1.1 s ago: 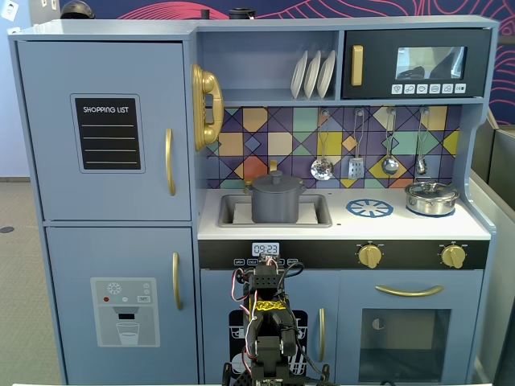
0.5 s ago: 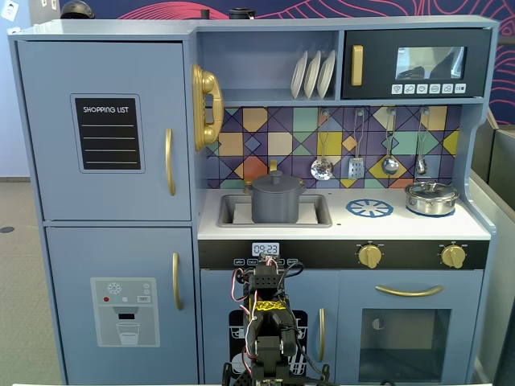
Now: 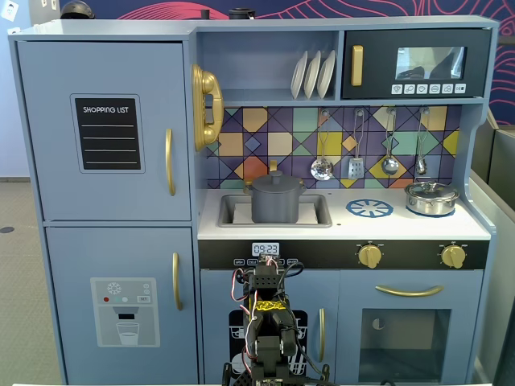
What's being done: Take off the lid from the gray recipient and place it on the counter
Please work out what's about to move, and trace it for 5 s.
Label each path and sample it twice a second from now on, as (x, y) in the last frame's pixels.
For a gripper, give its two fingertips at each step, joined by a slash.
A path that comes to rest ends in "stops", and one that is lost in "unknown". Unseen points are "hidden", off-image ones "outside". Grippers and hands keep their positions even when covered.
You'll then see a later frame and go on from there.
gray pot lid: (276, 183) (276, 183) (276, 183) (276, 183) (276, 183) (276, 183) (276, 183) (276, 183) (294, 186) (322, 191) (350, 197)
black robot gripper: (267, 289)/(272, 289) (263, 267)/(268, 267) (262, 234)/(268, 234) (266, 187)/(273, 187) (262, 173)/(282, 174) (264, 174)/(286, 175) (268, 176)/(287, 176) (271, 176)/(283, 176) (289, 179)/(298, 180) (317, 185)/(326, 185) (345, 190)/(354, 191)

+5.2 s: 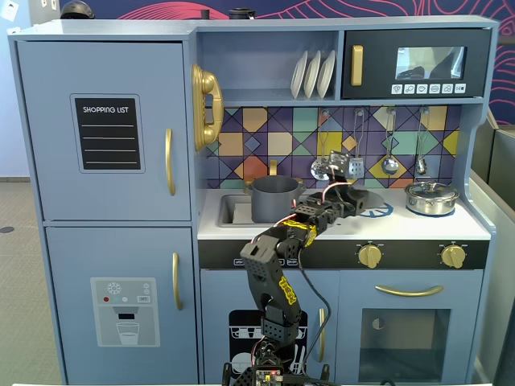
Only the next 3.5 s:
gray pot lid: (360, 199) (362, 210) (363, 219) stops
black robot gripper: (355, 192)/(363, 193) (358, 202)/(366, 203) (358, 210)/(369, 212) (347, 201)/(366, 206) (310, 198)/(323, 201) (274, 235)/(280, 236) (273, 257)/(279, 258) (272, 279)/(277, 279)

